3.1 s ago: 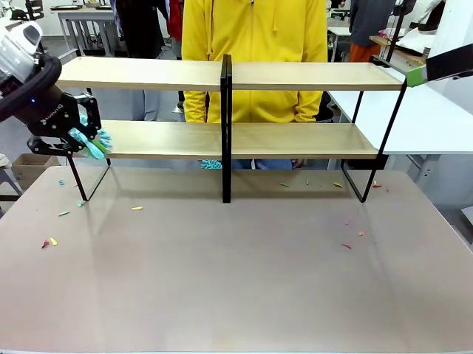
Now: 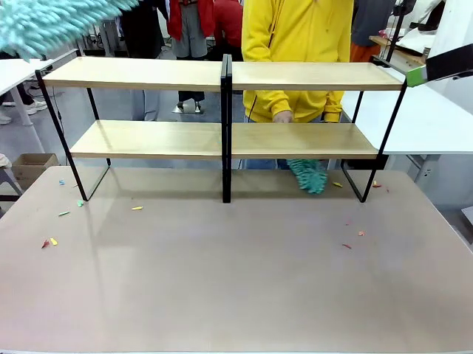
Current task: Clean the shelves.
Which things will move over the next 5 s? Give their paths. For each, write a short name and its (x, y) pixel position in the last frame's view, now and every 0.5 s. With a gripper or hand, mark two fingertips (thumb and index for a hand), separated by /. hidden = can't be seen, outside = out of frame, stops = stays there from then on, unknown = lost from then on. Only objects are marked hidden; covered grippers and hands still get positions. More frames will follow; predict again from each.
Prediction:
turquoise microfiber duster with flat handle: (33, 24) hidden hidden hidden (48, 53) (68, 141) (95, 190) (110, 190) (134, 192) (153, 218) (158, 235)
teal microfiber duster: (301, 161) (318, 157) (335, 154) (322, 150) (271, 150) (227, 151) (213, 148) (213, 148) (212, 148) (211, 150) (216, 151)
yellow paper scrap: (338, 184) (348, 183) (358, 181) (362, 181) stops
hand on the left: (290, 127)/(285, 133) (298, 124)/(293, 131) (306, 121)/(302, 129) (291, 120)/(287, 127) outside outside outside outside outside outside outside
robot's left gripper: outside outside outside outside outside outside (25, 202)/(27, 203) (29, 206)/(31, 207) (90, 210)/(91, 211) (85, 208)/(88, 209) (75, 198)/(78, 199)
robot's right gripper: (451, 76)/(409, 80) (451, 76)/(409, 80) (451, 76)/(409, 80) (451, 76)/(409, 80) (448, 77)/(407, 82) (385, 157)/(364, 148) (400, 203)/(381, 171) (388, 202)/(367, 172) (392, 202)/(372, 171) stops

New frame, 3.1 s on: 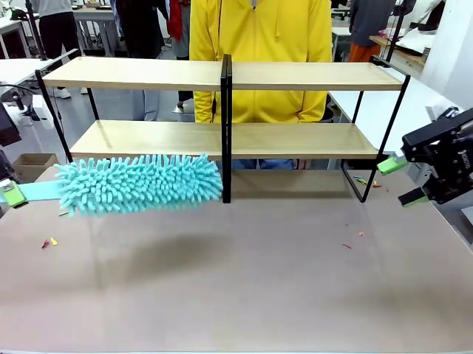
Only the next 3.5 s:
turquoise microfiber duster with flat handle: (100, 187) (112, 191) (139, 192) (156, 227) (158, 235) stops
teal microfiber duster: (213, 148) (214, 148) (212, 149) (211, 151) (217, 151) (224, 151) (229, 151) (232, 151)
hand on the right: (295, 162)/(299, 169) (297, 163)/(302, 170) (290, 162)/(293, 168) (287, 158)/(290, 163) (290, 157)/(293, 162) (293, 158)/(295, 163) (296, 159)/(298, 164) (298, 159)/(300, 164)
robot's left gripper: (24, 203)/(27, 205) (48, 206)/(49, 207) (90, 211)/(90, 211) (87, 212)/(88, 212) (70, 191)/(74, 194) (15, 110)/(41, 144) (19, 112)/(43, 147) (18, 113)/(43, 147)
robot's right gripper: (400, 204)/(380, 172) (389, 202)/(368, 172) (392, 202)/(372, 171) (392, 203)/(372, 172) (392, 202)/(372, 170) (428, 134)/(448, 65) (420, 139)/(435, 72) (422, 139)/(437, 72)

